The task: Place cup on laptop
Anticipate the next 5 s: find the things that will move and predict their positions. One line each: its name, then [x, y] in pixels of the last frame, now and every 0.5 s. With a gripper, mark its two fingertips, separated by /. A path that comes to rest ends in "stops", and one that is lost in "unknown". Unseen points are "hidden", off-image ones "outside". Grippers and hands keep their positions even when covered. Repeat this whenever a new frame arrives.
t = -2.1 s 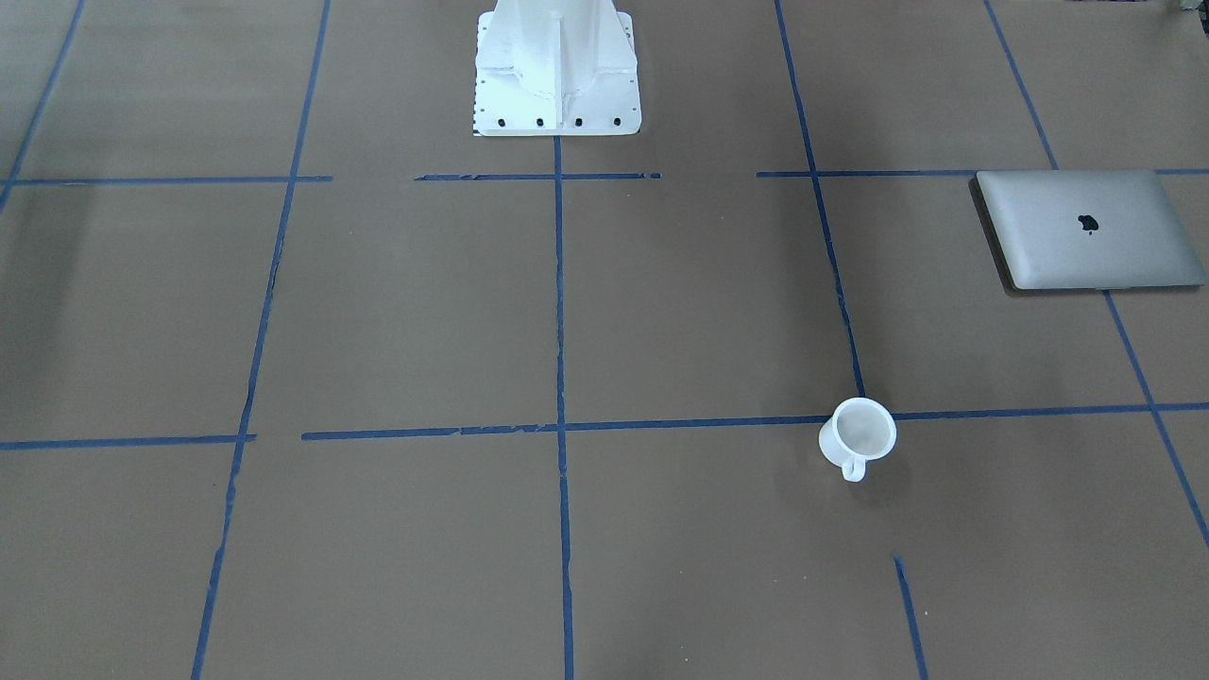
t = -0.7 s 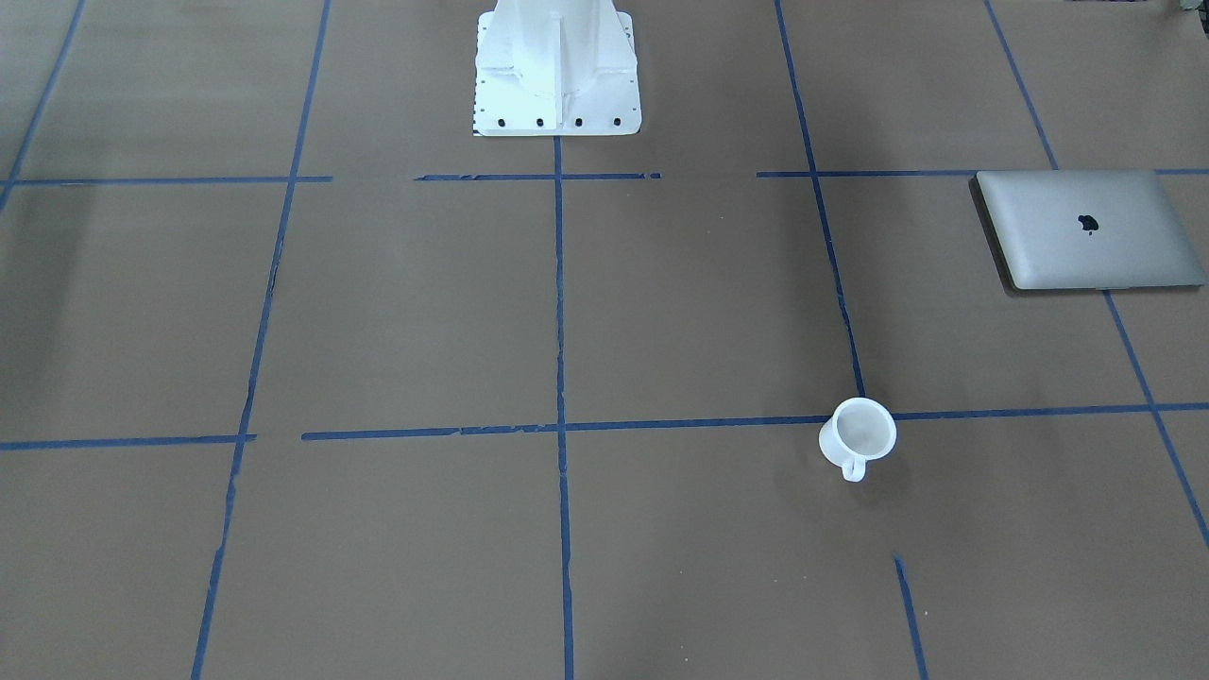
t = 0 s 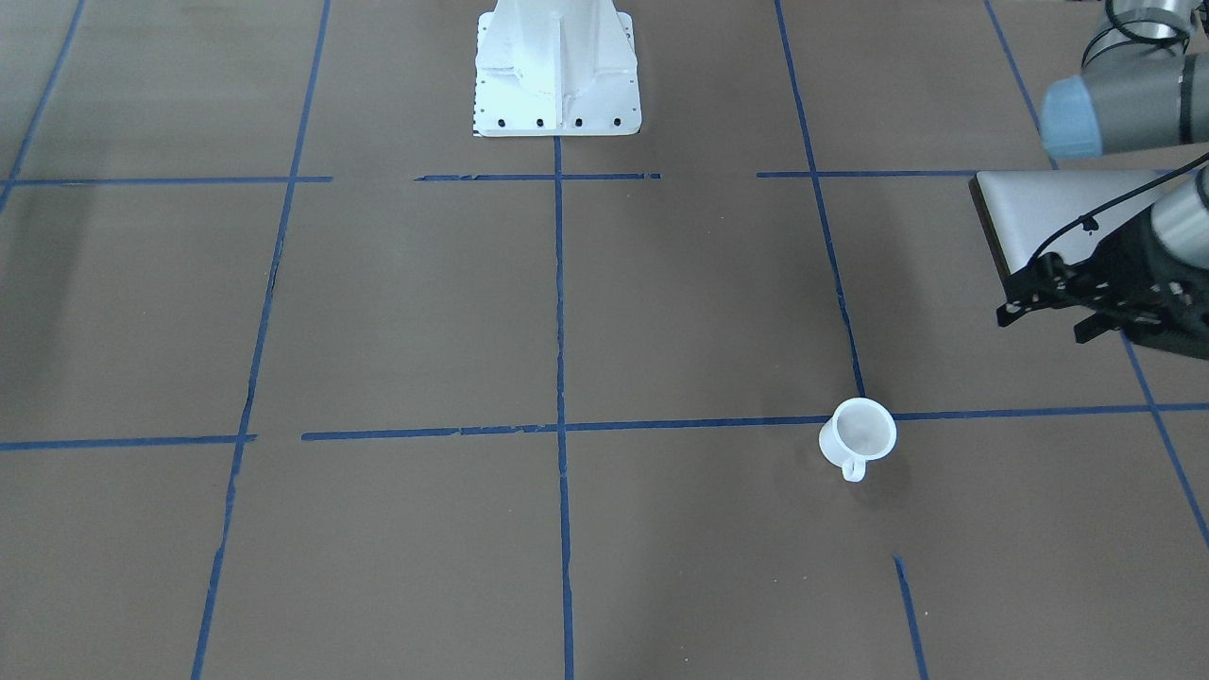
white cup: [858, 436] [858, 436] [858, 436] [858, 436] [858, 436] [872, 424] [916, 387] [998, 291] [1040, 255] [1077, 229] [1109, 207]
robot's left gripper: [1070, 338]/[998, 321] [968, 419]/[895, 407] [912, 476]/[843, 467] [888, 481]/[827, 473] [872, 476]/[821, 468] [851, 473]/[839, 471] [917, 439]/[905, 437] [1027, 313]/[1016, 312] [1110, 240]/[1100, 240] stops

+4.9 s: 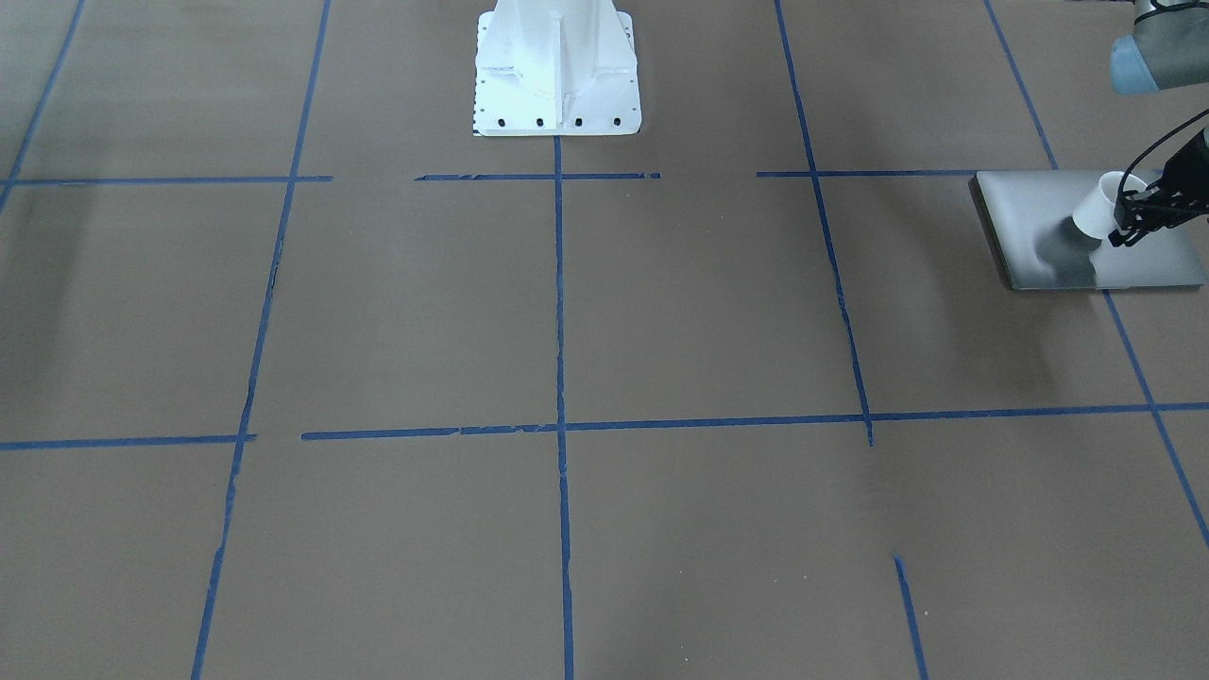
robot's left gripper: [1117, 245]/[1108, 245] [1117, 250]/[1108, 250] [1117, 250]/[1102, 250] [1138, 243]/[1085, 243] [1161, 232]/[1108, 227] outside/[1198, 192] outside outside outside outside outside

